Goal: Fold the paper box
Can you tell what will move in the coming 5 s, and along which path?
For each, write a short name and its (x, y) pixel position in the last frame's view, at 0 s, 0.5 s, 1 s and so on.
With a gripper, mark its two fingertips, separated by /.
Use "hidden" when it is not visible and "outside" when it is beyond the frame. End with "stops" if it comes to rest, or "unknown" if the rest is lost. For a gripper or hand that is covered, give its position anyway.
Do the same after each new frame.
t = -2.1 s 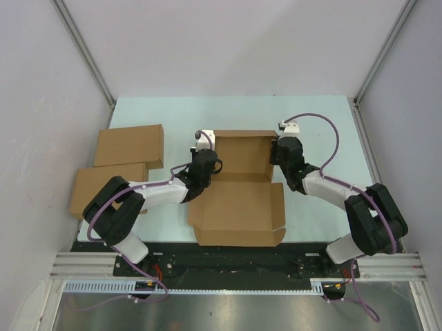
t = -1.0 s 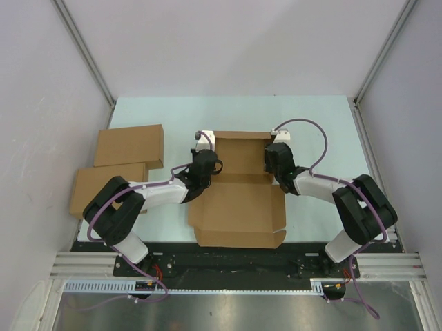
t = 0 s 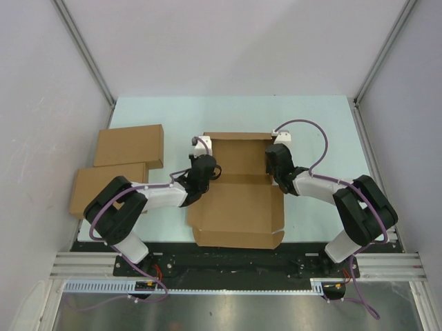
brown cardboard box with lid: (238, 192) (237, 193) (237, 196) (238, 201) stops
robot's left gripper: (205, 159)/(205, 159) (203, 161)/(203, 161) (203, 161)/(203, 161) (205, 167)/(206, 167) (197, 168)/(213, 168) (184, 163)/(207, 162) (189, 154)/(207, 150) (204, 157)/(211, 156) (196, 157)/(211, 153) (169, 146)/(185, 139) (164, 158)/(181, 149)
robot's right gripper: (272, 162)/(272, 162) (265, 158)/(282, 158) (270, 148)/(292, 149) (264, 150)/(280, 155) (269, 154)/(279, 157) (270, 153)/(282, 156) (271, 153)/(283, 156) (270, 153)/(281, 156) (270, 155)/(291, 157) (236, 167)/(257, 151) (236, 170)/(247, 152)

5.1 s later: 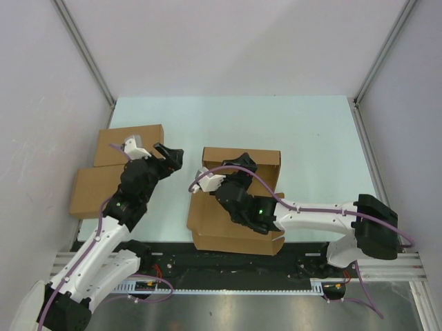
brown cardboard box with lid: (238, 202) (238, 202) (238, 200) (227, 189) (242, 152) (251, 136) (247, 150) (247, 149) (248, 145) (251, 130) (254, 121)
robot's left gripper: (164, 158)/(180, 150) (163, 159)/(179, 151) (162, 160)/(179, 151) (151, 143)/(168, 132) (140, 125)/(157, 113) (150, 135)/(166, 124) (155, 144)/(171, 134) (158, 153)/(174, 143) (160, 161)/(176, 152) (175, 170)/(190, 163) (190, 161)/(207, 154)
robot's right gripper: (235, 171)/(245, 153) (243, 164)/(249, 148) (244, 154)/(245, 152) (249, 140)/(249, 140) (303, 129)/(303, 129) (290, 167)/(292, 168) (278, 158)/(293, 162) (278, 142)/(293, 142) (274, 145)/(284, 144) (285, 151)/(286, 151) (284, 157)/(286, 158)

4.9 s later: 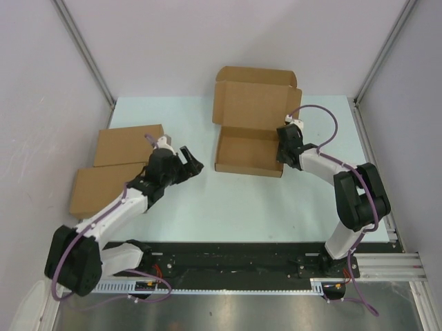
robot's left gripper: (185, 172)/(202, 165) (201, 147)/(217, 143) (214, 155)/(219, 155) (220, 156)/(220, 156) (223, 161)/(224, 161) (217, 146)/(229, 146) (216, 149)/(228, 149) (219, 152)/(219, 152) (221, 154)/(221, 154) stops

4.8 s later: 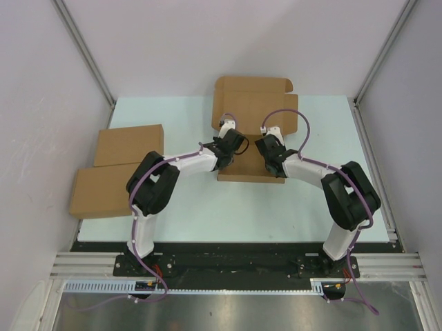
robot's left gripper: (222, 155)/(222, 155) (222, 155)/(222, 155) (219, 152)/(227, 152) (213, 161)/(223, 162) (209, 164)/(220, 164) (206, 151)/(220, 151) (206, 161)/(219, 162) (206, 166)/(218, 166) stops
robot's right gripper: (282, 163)/(282, 163) (281, 164)/(284, 163) (276, 159)/(289, 156) (274, 162)/(290, 159) (278, 159)/(296, 158) (305, 127)/(321, 134) (298, 112)/(308, 118) (292, 95)/(303, 99) (288, 107)/(297, 111) (285, 103)/(288, 104) (284, 108)/(288, 110)

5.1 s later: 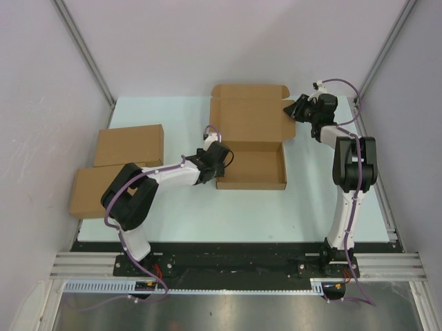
brown cardboard box with lid: (251, 134) (251, 134) (252, 134) (254, 135) (252, 141) (250, 147) (249, 148) (249, 148) (245, 152) (244, 159) (243, 168)
robot's left gripper: (205, 169)/(218, 169) (205, 169)/(218, 169) (205, 169)/(218, 169) (192, 146)/(211, 142) (186, 123)/(200, 118) (201, 118)/(211, 115) (203, 120)/(209, 119) (207, 120)/(207, 120) (208, 116)/(208, 116) (209, 126)/(209, 126) (208, 135)/(208, 135)
robot's right gripper: (285, 109)/(289, 110) (286, 108)/(291, 109) (289, 106)/(289, 107) (288, 101)/(288, 101) (287, 111)/(287, 111) (283, 113)/(283, 113) (283, 113)/(283, 113) (283, 113)/(283, 113) (281, 122)/(281, 122) (281, 129)/(281, 129) (279, 140)/(279, 140)

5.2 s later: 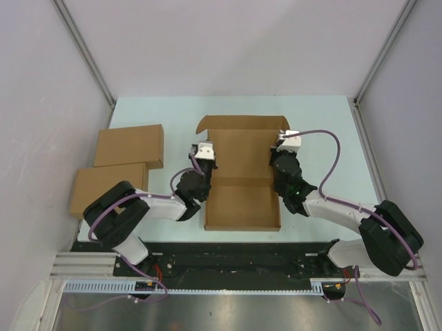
brown cardboard box with lid: (242, 171) (244, 179) (244, 184) (240, 196) (240, 193) (240, 189) (239, 189) (239, 189) (240, 191) (242, 192) (243, 193)
robot's left gripper: (209, 140)/(209, 140) (208, 152)/(208, 152) (208, 170)/(208, 170) (207, 181)/(207, 181) (206, 185)/(206, 185) (203, 186)/(205, 187) (202, 190)/(209, 192) (194, 197)/(203, 200) (174, 175)/(188, 173) (199, 183)/(214, 182) (206, 188)/(216, 185)
robot's right gripper: (279, 143)/(279, 143) (282, 153)/(282, 153) (279, 170)/(279, 170) (271, 186)/(281, 186) (267, 191)/(293, 188) (258, 199)/(287, 188) (258, 170)/(279, 165) (254, 185)/(269, 181) (255, 193)/(271, 189) (257, 197)/(272, 193) (259, 199)/(276, 196)

